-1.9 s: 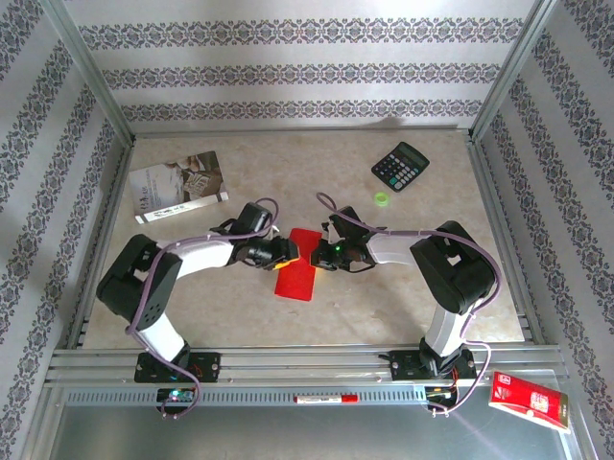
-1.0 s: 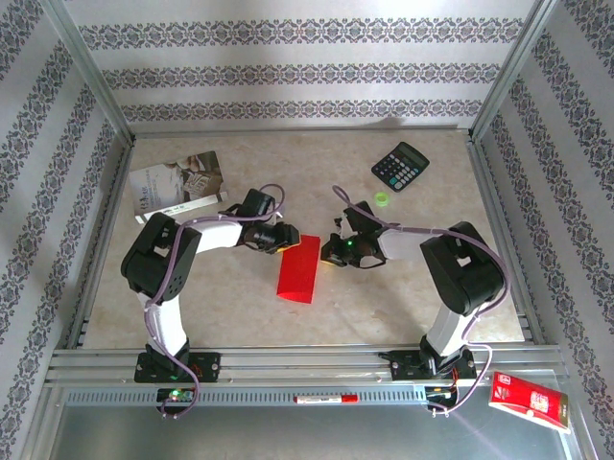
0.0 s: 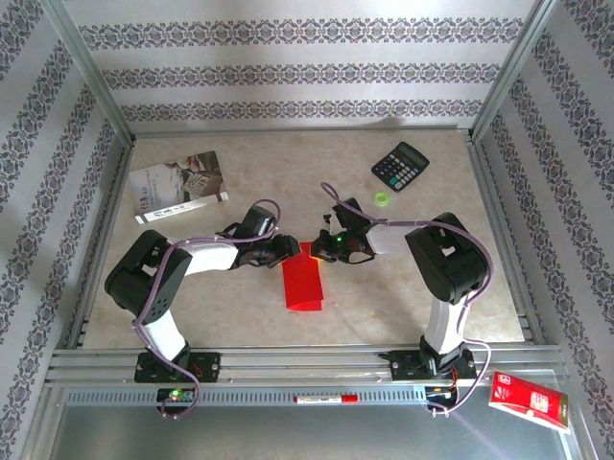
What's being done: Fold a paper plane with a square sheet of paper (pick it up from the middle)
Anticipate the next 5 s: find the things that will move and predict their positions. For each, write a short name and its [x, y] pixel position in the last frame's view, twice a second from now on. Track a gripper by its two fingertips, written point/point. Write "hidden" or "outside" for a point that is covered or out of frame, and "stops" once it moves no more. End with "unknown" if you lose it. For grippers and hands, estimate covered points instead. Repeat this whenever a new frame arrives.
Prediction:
robot's left gripper: [288, 257]/[299, 252] [287, 248]/[296, 243] [283, 248]/[293, 243] [291, 275]/[300, 270] [292, 261]/[301, 257] [289, 275]/[296, 272] [285, 278]/[290, 276] [285, 278]/[285, 278] stops
robot's right gripper: [312, 256]/[312, 256] [313, 256]/[313, 256] [314, 257]/[314, 257] [315, 257]/[315, 257] [318, 257]/[318, 257] [318, 257]/[318, 257] [316, 255]/[317, 256] [286, 254]/[286, 254] [284, 259]/[284, 259] [290, 246]/[290, 246] [314, 221]/[314, 221]

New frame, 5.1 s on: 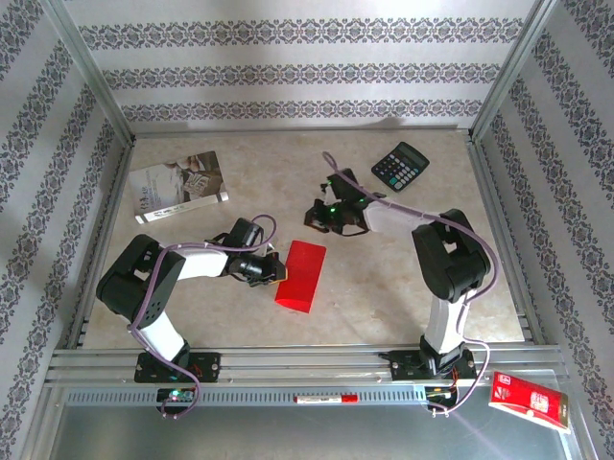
red sheet of paper: [300, 276] [300, 276] [299, 276] [299, 276] [300, 276] [302, 277] [305, 280] [308, 283] [311, 282] stops
robot's left gripper: [286, 280]/[286, 280] [286, 280]/[286, 280] [285, 281]/[285, 281] [280, 293]/[280, 293] [272, 312]/[272, 312] [269, 295]/[273, 293] [282, 291]/[282, 290] [293, 302]/[296, 301] [293, 281]/[294, 281] [298, 278]/[299, 278] [299, 278]/[299, 278]
robot's right gripper: [306, 225]/[306, 225] [286, 250]/[286, 250] [288, 250]/[288, 250] [288, 250]/[288, 250] [288, 250]/[288, 250] [289, 252]/[289, 252] [313, 263]/[313, 263] [312, 256]/[312, 256] [336, 285]/[341, 286] [332, 305]/[339, 307] [331, 305]/[339, 307]

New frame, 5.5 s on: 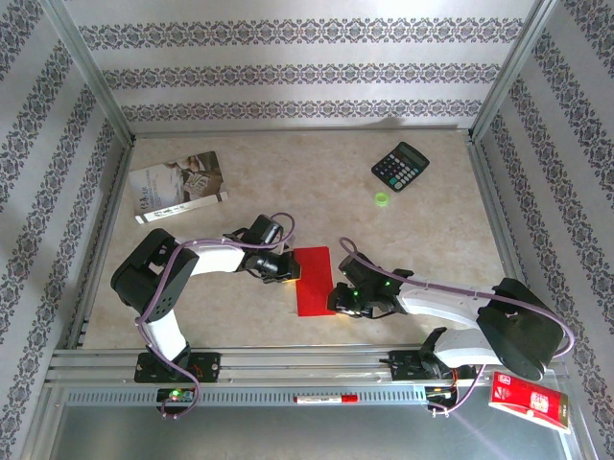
robot's right gripper: [330, 307]/[337, 309] [329, 307]/[336, 309] [331, 308]/[337, 310] [333, 310]/[339, 312] [332, 310]/[338, 312] [326, 306]/[331, 308] [320, 300]/[328, 303] [320, 293]/[330, 297] [320, 293]/[333, 299] [318, 285]/[339, 290] [313, 282]/[334, 280]

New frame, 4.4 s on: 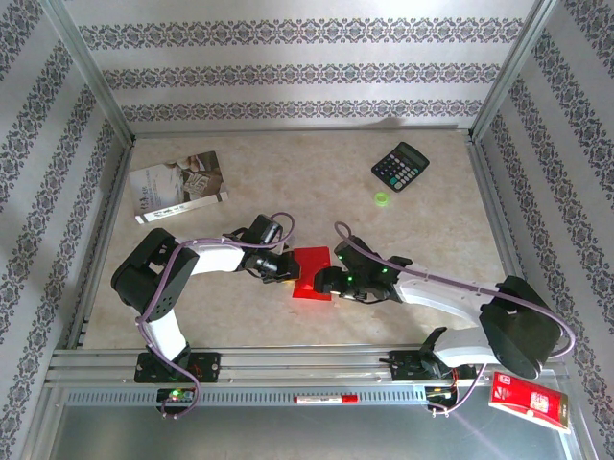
robot's right gripper: [318, 286]/[338, 291] [314, 281]/[335, 281] [313, 282]/[329, 278] [315, 282]/[325, 279] [311, 282]/[323, 283] [311, 276]/[323, 280] [312, 274]/[322, 280] [312, 272]/[321, 279] [310, 273]/[319, 281] [308, 272]/[316, 279] [316, 281]/[321, 286]

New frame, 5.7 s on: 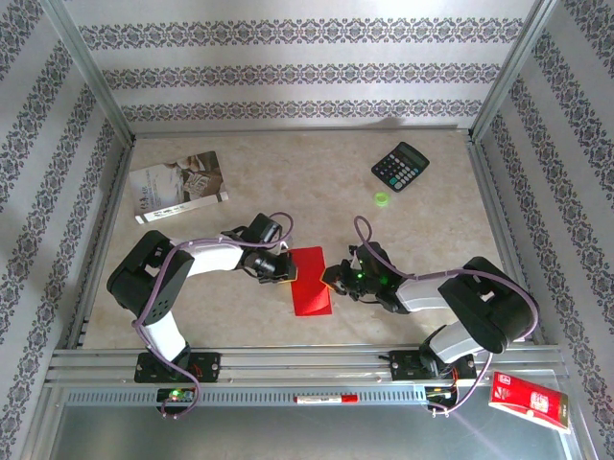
robot's left gripper: [295, 279]/[295, 278] [287, 262]/[303, 268] [287, 268]/[302, 276] [300, 287]/[313, 304] [312, 296]/[321, 322] [320, 288]/[327, 305] [325, 289]/[328, 297] [322, 296]/[323, 297] [321, 298]/[321, 298] [318, 295]/[318, 295] [320, 293]/[320, 293]
robot's right gripper: [321, 278]/[321, 278] [322, 271]/[323, 272] [321, 279]/[323, 281] [324, 279]/[324, 279] [324, 279]/[324, 279] [324, 279]/[324, 279] [325, 279]/[325, 279] [325, 277]/[325, 277] [330, 271]/[335, 277] [330, 255]/[336, 259] [324, 258]/[327, 260]

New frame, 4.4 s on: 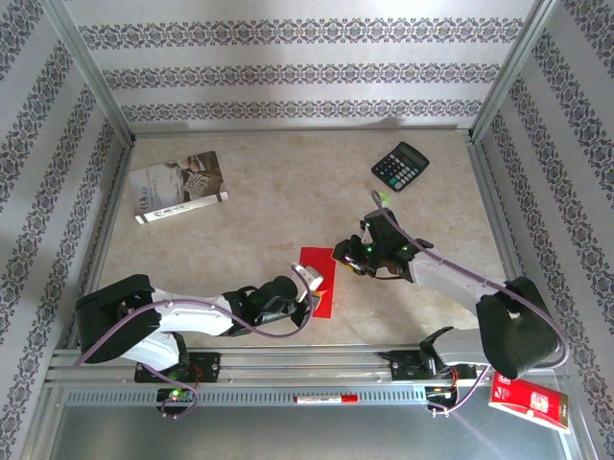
robot's left gripper: [319, 296]/[319, 296] [320, 294]/[320, 294] [314, 286]/[314, 286] [312, 283]/[312, 283] [312, 285]/[312, 285] [310, 288]/[310, 288] stops
robot's right gripper: [333, 257]/[340, 262] [324, 258]/[328, 260] [326, 264]/[329, 264] [325, 265]/[328, 266] [325, 266]/[328, 266] [325, 266]/[328, 266] [324, 266]/[327, 267] [323, 266]/[328, 267] [324, 262]/[330, 264] [334, 274]/[337, 275] [317, 296]/[318, 297]

